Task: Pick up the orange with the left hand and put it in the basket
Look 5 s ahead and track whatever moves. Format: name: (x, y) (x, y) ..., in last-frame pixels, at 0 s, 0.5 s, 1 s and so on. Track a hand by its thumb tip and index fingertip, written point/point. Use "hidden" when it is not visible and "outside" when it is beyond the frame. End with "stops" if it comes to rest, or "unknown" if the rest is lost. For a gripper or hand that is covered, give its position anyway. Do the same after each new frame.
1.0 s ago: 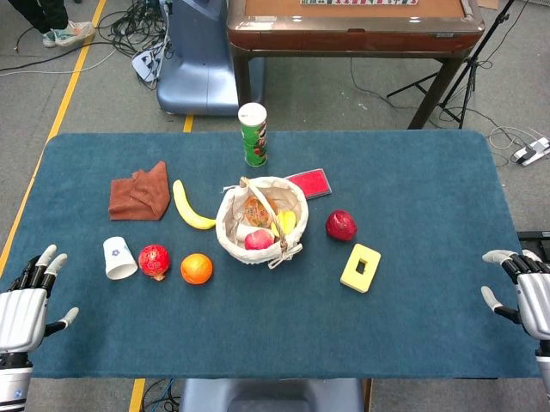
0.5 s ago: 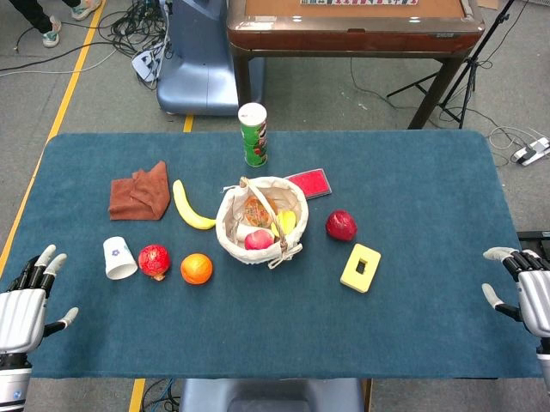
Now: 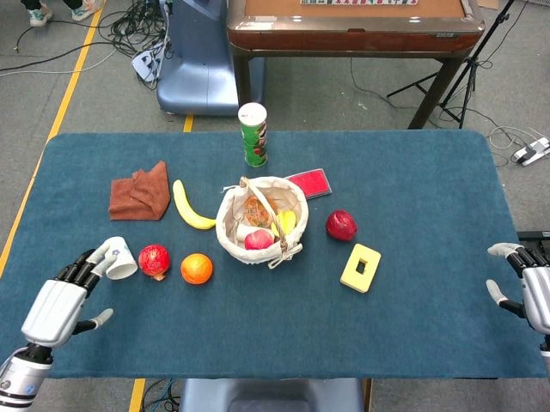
orange: (197, 269) (197, 269) (197, 269) (197, 268) (198, 266) (197, 267) (198, 263) (207, 248) (229, 235) (245, 219) (248, 209)
left robot hand: (111, 311)/(116, 256) (165, 314)/(189, 268) (187, 300)/(215, 258) (195, 291)/(222, 251) (197, 286)/(223, 249) (197, 286)/(222, 249) (198, 281)/(215, 250) (209, 267)/(222, 235) (228, 257)/(243, 221) (224, 253)/(242, 208) (206, 251)/(222, 203)

